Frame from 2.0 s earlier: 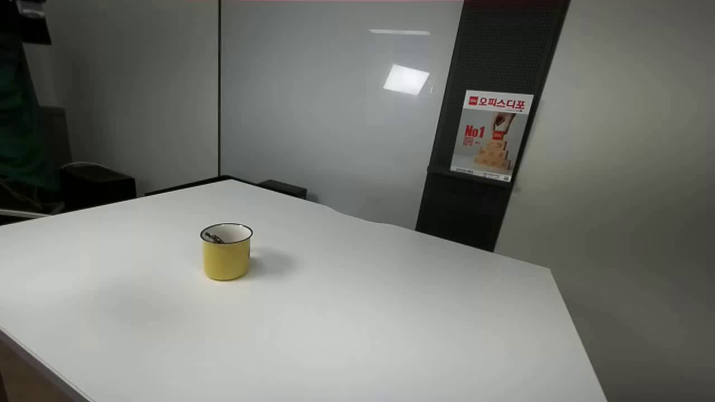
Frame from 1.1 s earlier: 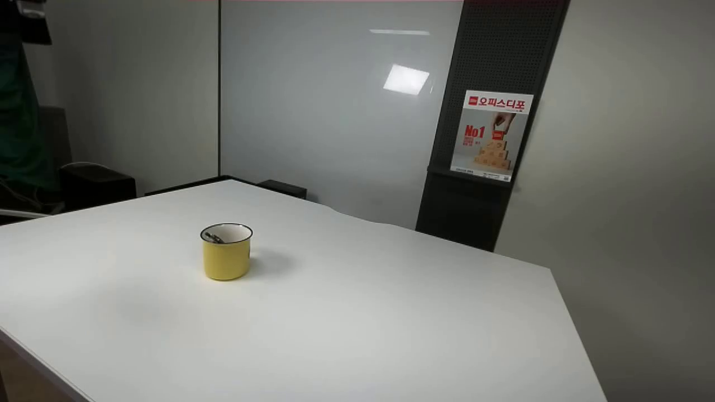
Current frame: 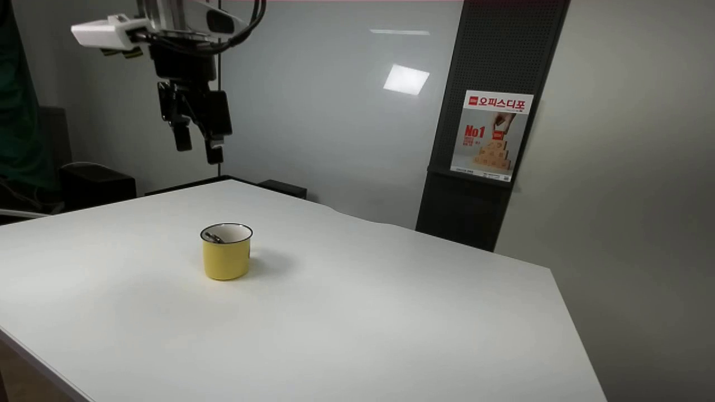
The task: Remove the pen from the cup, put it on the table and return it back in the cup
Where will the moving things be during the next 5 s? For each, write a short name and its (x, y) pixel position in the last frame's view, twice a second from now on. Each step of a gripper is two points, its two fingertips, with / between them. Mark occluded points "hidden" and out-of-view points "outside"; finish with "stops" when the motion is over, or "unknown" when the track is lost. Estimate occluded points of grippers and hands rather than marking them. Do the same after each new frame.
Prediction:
black and white pen: (222, 245) (222, 245) (222, 245) (222, 245) (222, 245) (227, 245) (234, 242) (236, 220) (238, 181) (225, 165) (223, 200)
gripper: (216, 162)/(187, 151) (232, 194)/(203, 182) (226, 209)/(196, 196) (218, 232)/(187, 219) (218, 246)/(193, 236) (219, 248)/(210, 244) (220, 243)/(217, 242) (228, 216)/(224, 214) (225, 166)/(221, 165) (212, 141)/(209, 139) (215, 183)/(214, 180)

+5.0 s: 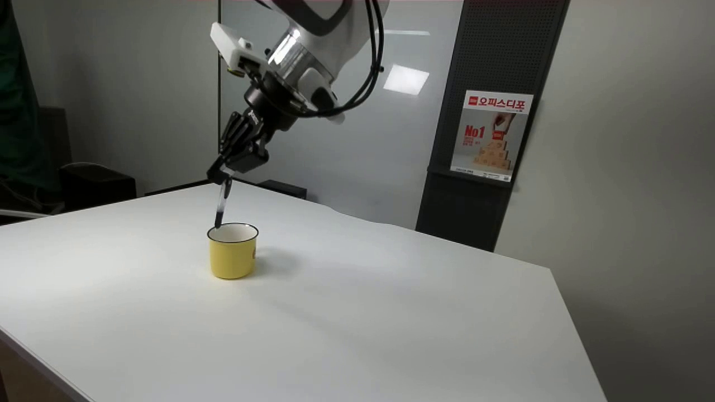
black and white pen: (223, 200) (228, 208) (232, 220) (234, 222) (236, 224) (248, 239) (266, 264) (284, 284) (293, 287) (287, 297) (287, 297)
gripper: (215, 183)/(214, 180) (225, 196)/(226, 193) (230, 208)/(231, 204) (233, 206)/(235, 203) (234, 204)/(235, 200) (235, 220)/(237, 216) (238, 246)/(240, 243) (247, 268)/(249, 264) (259, 269)/(260, 263) (275, 270)/(271, 247) (287, 217)/(266, 197)

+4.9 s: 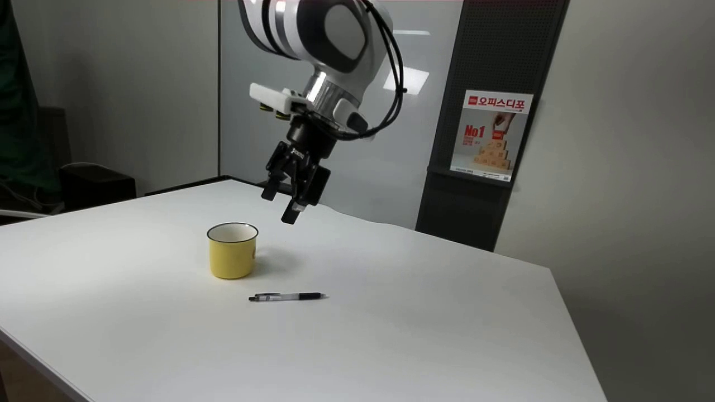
black and white pen: (287, 297) (287, 297) (287, 297) (287, 297) (287, 297) (287, 297) (288, 297) (291, 291) (289, 263) (257, 203) (218, 188)
gripper: (288, 224)/(268, 202) (286, 207)/(263, 192) (284, 213)/(262, 198) (298, 231)/(288, 213) (287, 283)/(290, 262) (274, 310)/(285, 284) (282, 305)/(290, 289) (288, 299)/(290, 295) (301, 267)/(302, 263) (256, 204)/(256, 201) (213, 187)/(213, 186)

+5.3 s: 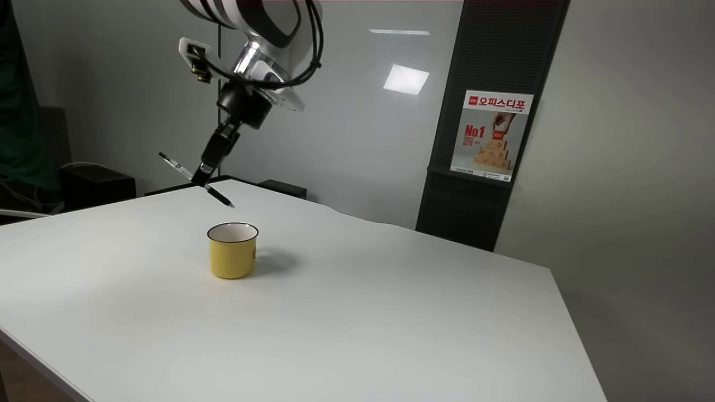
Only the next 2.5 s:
black and white pen: (197, 180) (192, 189) (204, 199) (216, 205) (223, 227) (228, 246)
gripper: (198, 185)/(199, 184) (193, 196)/(194, 194) (205, 205)/(205, 203) (216, 211)/(216, 209) (222, 215)/(222, 209) (243, 216)/(242, 201)

